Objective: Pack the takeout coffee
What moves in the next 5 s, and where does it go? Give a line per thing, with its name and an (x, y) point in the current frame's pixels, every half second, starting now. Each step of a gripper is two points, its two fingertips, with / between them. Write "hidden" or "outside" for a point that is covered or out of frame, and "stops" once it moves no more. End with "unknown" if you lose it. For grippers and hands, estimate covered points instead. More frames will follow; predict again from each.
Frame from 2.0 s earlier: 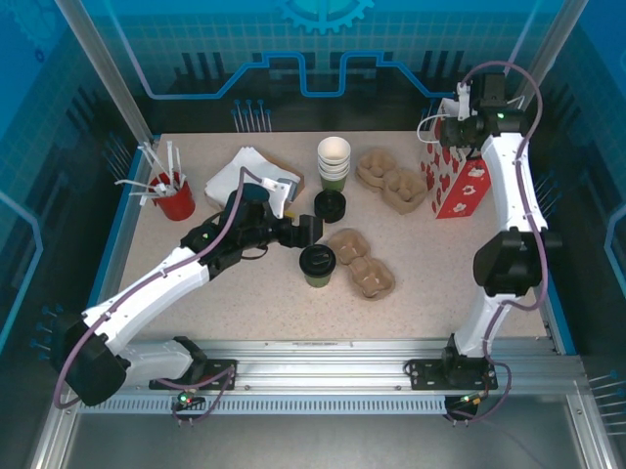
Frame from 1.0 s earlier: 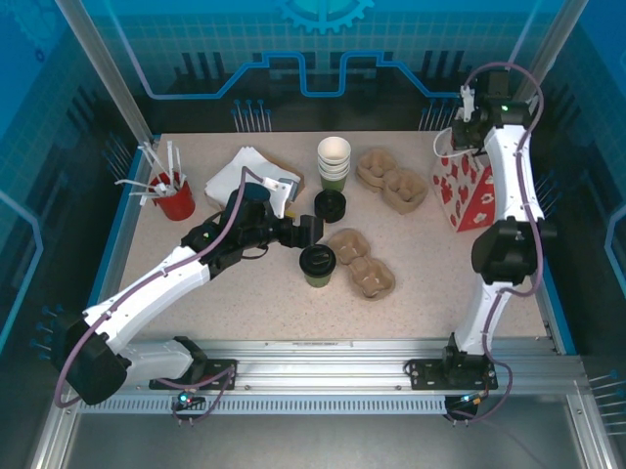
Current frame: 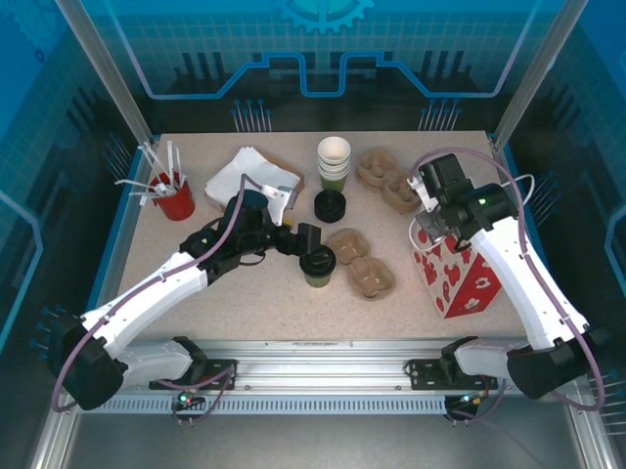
red and white paper bag: (460, 250) (443, 228) (422, 228) (411, 214) stops
robot's left gripper: (294, 224)/(320, 233) (294, 225)/(320, 233) (294, 225)/(320, 233) (293, 225)/(320, 233) (293, 225)/(320, 233) (288, 226)/(316, 233) (271, 231)/(299, 236) stops
robot's right gripper: (440, 218)/(440, 217) (415, 210)/(416, 209) (408, 201)/(408, 200) (396, 190)/(396, 190) (395, 195)/(397, 192) (383, 215)/(402, 198) (351, 279)/(364, 264) (353, 274)/(367, 265) (354, 269)/(368, 263) stops

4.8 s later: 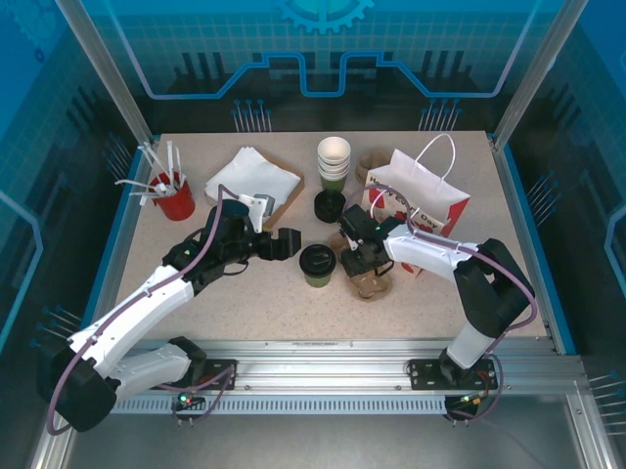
brown pulp cup carrier: (359, 265) (358, 264) (362, 262) (330, 219) (307, 198) (355, 179) (403, 160) (431, 149) (429, 148) (422, 149) (415, 153)
robot's left gripper: (271, 232)/(299, 236) (272, 233)/(300, 237) (272, 233)/(300, 237) (269, 228)/(297, 232) (244, 215)/(274, 215) (310, 182)/(335, 189) (367, 151)/(388, 163) (378, 159)/(393, 169) (382, 163)/(391, 168) (382, 163)/(386, 165) (381, 162)/(382, 162)
robot's right gripper: (352, 267)/(365, 261) (353, 265)/(363, 261) (356, 260)/(364, 256) (327, 218)/(335, 214) (306, 199)/(313, 194) (415, 144)/(425, 141) (426, 150)/(435, 148) (428, 152)/(437, 149) (427, 152)/(436, 150) (418, 153)/(426, 150) (412, 157)/(419, 153)

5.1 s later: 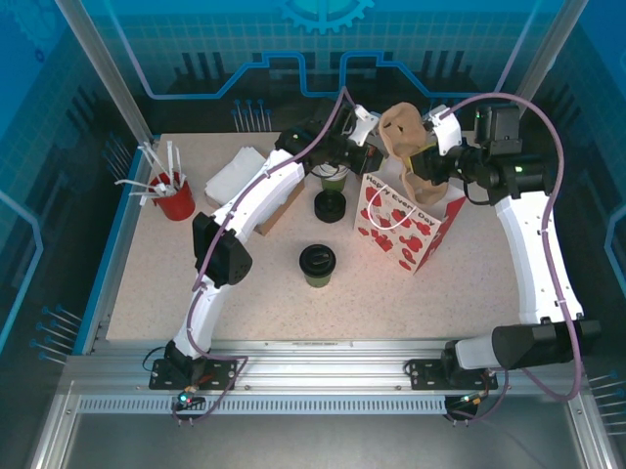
brown pulp cup carrier: (414, 154) (414, 155) (412, 168) (413, 174) (415, 180) (416, 185) (416, 190) (417, 194) stops
robot's left gripper: (381, 162)/(382, 162) (380, 161)/(381, 162) (378, 161)/(379, 161) (377, 160)/(377, 160) (377, 160)/(378, 161) (378, 160)/(378, 161) (374, 158)/(379, 160) (369, 147)/(380, 152) (361, 148)/(373, 153) (357, 164)/(367, 169) (362, 172)/(370, 175)
robot's right gripper: (412, 158)/(418, 154) (412, 159)/(417, 155) (410, 169)/(415, 165) (413, 173)/(419, 170) (414, 183)/(420, 179) (412, 188)/(418, 184) (414, 191)/(420, 188) (412, 195)/(418, 192) stops

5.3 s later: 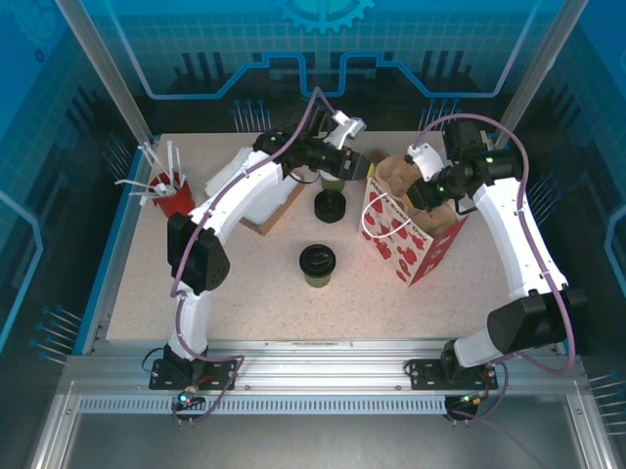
brown pulp cup carrier: (417, 196) (418, 198) (419, 200) (420, 202) (420, 205) (420, 205) (420, 206) (420, 206) (420, 207) (421, 210) (421, 213)
robot's right gripper: (412, 197)/(418, 194) (412, 198)/(418, 195) (416, 202)/(422, 198) (417, 205)/(423, 202) (416, 208)/(422, 205) (416, 208)/(421, 205) (415, 208)/(421, 205) (416, 208)/(422, 205) (417, 211)/(423, 208) stops

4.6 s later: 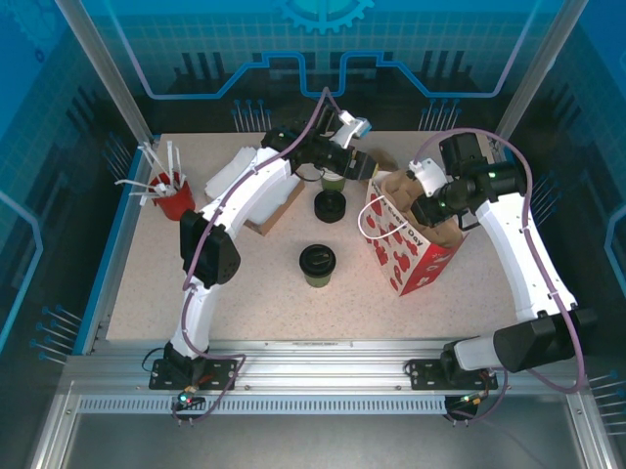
brown pulp cup carrier: (421, 211) (421, 213) (420, 214) (420, 215) (418, 217) (414, 223) (411, 230) (407, 239) (404, 245) stops
robot's left gripper: (364, 167)/(376, 172) (364, 167)/(376, 172) (364, 167)/(376, 171) (365, 167)/(376, 171) (364, 166)/(378, 171) (358, 146)/(376, 152) (325, 156)/(347, 164) (312, 171)/(334, 179) (311, 175)/(333, 182) (310, 175)/(332, 183) (306, 180)/(329, 188)
robot's right gripper: (418, 214)/(424, 210) (417, 215)/(423, 212) (416, 216)/(422, 213) (418, 217)/(424, 215) (414, 219)/(420, 217) (409, 226)/(415, 223) (400, 236)/(406, 233) (393, 245)/(400, 242) (389, 250)/(398, 245) (386, 247)/(405, 236) (388, 219)/(409, 207)

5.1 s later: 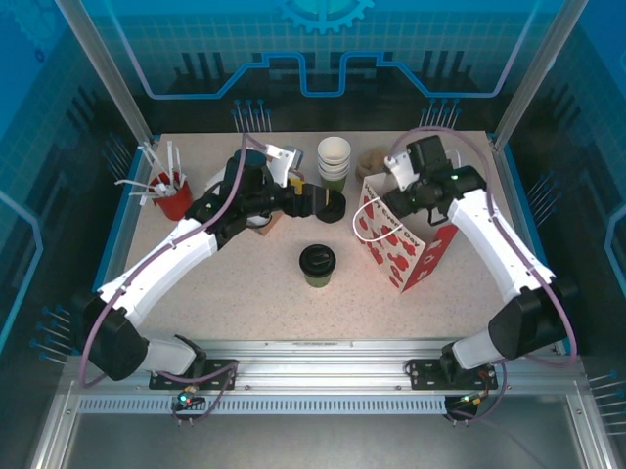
robot's left gripper: (304, 185)/(327, 192) (277, 212)/(299, 213) (242, 230)/(263, 224) (241, 234)/(263, 227) (242, 236)/(263, 230) stops
robot's right gripper: (388, 206)/(410, 193) (345, 194)/(367, 174) (304, 258)/(323, 231) (307, 264)/(325, 238) (310, 267)/(326, 241) (309, 268)/(325, 242) (310, 269)/(327, 242) (311, 269)/(327, 244) stops

